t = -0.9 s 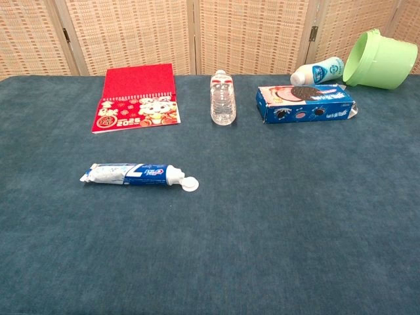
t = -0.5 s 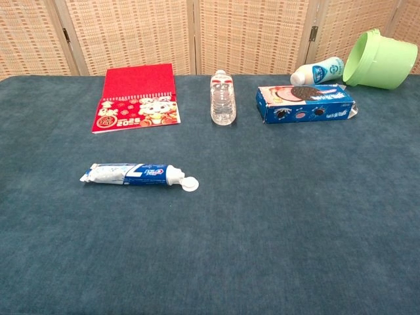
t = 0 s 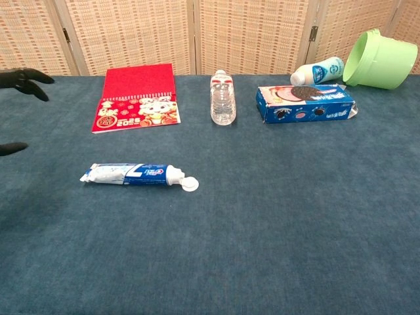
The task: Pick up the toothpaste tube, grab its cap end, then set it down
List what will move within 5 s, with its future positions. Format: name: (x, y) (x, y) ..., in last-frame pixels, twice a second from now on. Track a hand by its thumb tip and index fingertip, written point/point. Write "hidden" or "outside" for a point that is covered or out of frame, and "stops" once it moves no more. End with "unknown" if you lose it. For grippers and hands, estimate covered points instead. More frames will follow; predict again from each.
blue and white toothpaste tube: (138, 175) (138, 175) (138, 175) (138, 175) (135, 169) (142, 143) (172, 104) (192, 85) (198, 90) (191, 128) (176, 102)
left robot hand: (27, 145)/(54, 81) (90, 171)/(117, 129) (113, 180)/(132, 150) (127, 184)/(139, 163) (125, 177)/(134, 157) (131, 153)/(138, 131) (152, 119)/(163, 88) (168, 103)/(181, 67) (171, 110)/(186, 72) (171, 141)/(186, 110) (157, 119)/(168, 85)
right robot hand: outside outside outside outside outside outside (387, 112)/(417, 0) (337, 108)/(354, 0) (280, 104)/(279, 0) (277, 99)/(282, 0) (285, 104)/(289, 0)

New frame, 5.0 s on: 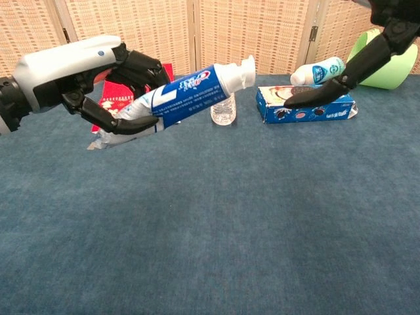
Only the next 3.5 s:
blue and white toothpaste tube: (176, 102) (200, 82) (212, 72) (217, 73) (214, 79) (187, 121) (163, 163) (161, 180)
left robot hand: (157, 119)/(168, 85) (181, 105)/(189, 67) (194, 95)/(200, 56) (194, 91)/(200, 55) (191, 92)/(198, 58) (172, 130)/(180, 103) (152, 168)/(162, 149) (122, 162)/(141, 120)
right robot hand: (285, 104)/(289, 0) (251, 43)/(235, 1) (224, 30)/(218, 0) (205, 33)/(204, 0) (194, 36)/(195, 2) (248, 24)/(250, 1) (326, 20)/(318, 0) (383, 50)/(353, 1)

